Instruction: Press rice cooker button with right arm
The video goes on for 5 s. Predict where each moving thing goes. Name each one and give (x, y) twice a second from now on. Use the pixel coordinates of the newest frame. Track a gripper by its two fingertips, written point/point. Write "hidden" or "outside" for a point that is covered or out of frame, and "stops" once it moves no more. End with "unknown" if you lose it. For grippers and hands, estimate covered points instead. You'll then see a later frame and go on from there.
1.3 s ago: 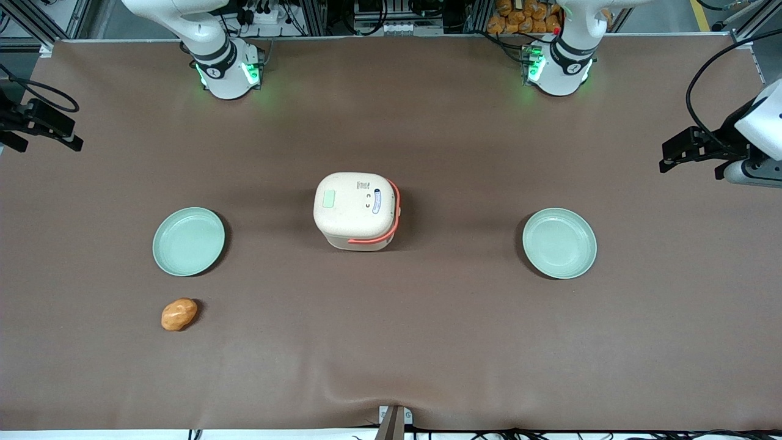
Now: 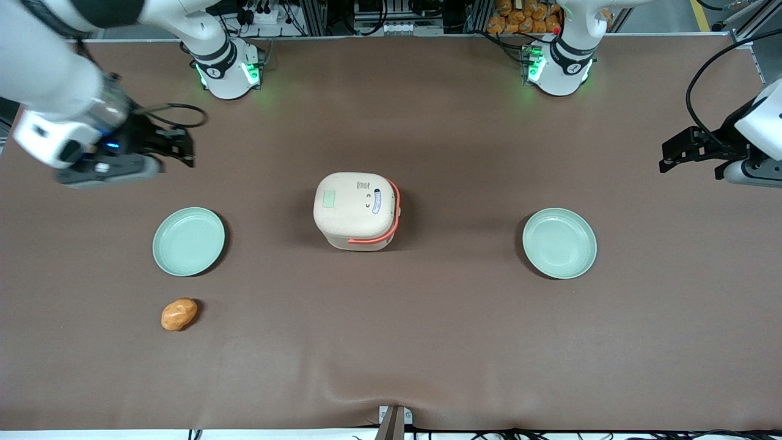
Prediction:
left gripper: (192, 165)/(192, 158) (264, 173)/(266, 166) (315, 187)/(316, 182) (331, 192)/(332, 187) (340, 194)/(341, 189) (341, 194)/(342, 189) (345, 194)/(346, 189) (325, 191)/(326, 185) (269, 181)/(270, 175) (213, 172)/(214, 165) (167, 163)/(168, 156)

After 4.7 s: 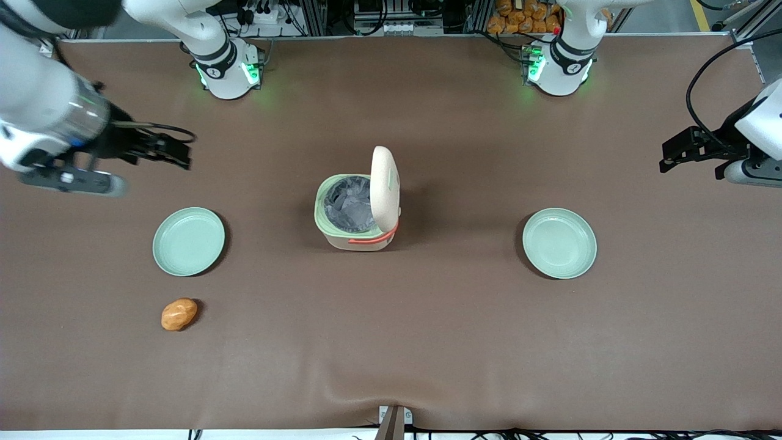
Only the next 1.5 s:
left gripper: (188, 167)/(189, 160) (150, 160)/(151, 153) (128, 157)/(130, 151) (120, 159)/(121, 153)

